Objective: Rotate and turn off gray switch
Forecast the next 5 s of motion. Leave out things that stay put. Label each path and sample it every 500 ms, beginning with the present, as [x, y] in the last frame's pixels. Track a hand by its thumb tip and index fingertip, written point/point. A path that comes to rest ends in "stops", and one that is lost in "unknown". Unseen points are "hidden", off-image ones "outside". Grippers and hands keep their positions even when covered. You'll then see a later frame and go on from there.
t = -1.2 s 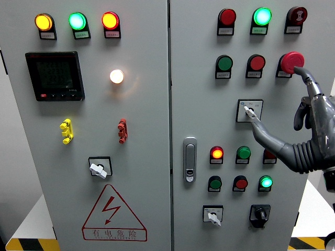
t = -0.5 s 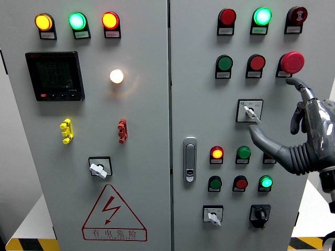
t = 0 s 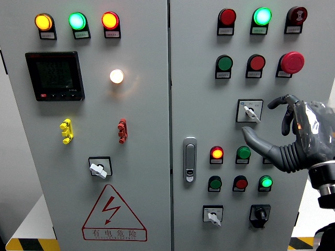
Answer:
gray robot hand: [244, 129]/[269, 107] [240, 129]/[264, 116] [236, 129]/[260, 117] [234, 128]/[258, 117] [233, 127]/[256, 116] [239, 122]/[255, 116] [244, 116]/[254, 116] [241, 117]/[253, 117] [236, 121]/[253, 117] [231, 124]/[254, 118] [238, 120]/[254, 119]

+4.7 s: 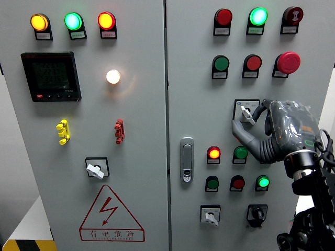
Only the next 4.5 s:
gray robot hand: [234, 121]/[254, 118] [240, 119]/[254, 119] [241, 115]/[252, 118] [244, 114]/[253, 120] [246, 113]/[253, 121] [249, 115]/[257, 118] [259, 125]/[270, 116] [270, 138]/[289, 109] [266, 158]/[301, 101] [269, 166]/[309, 98]

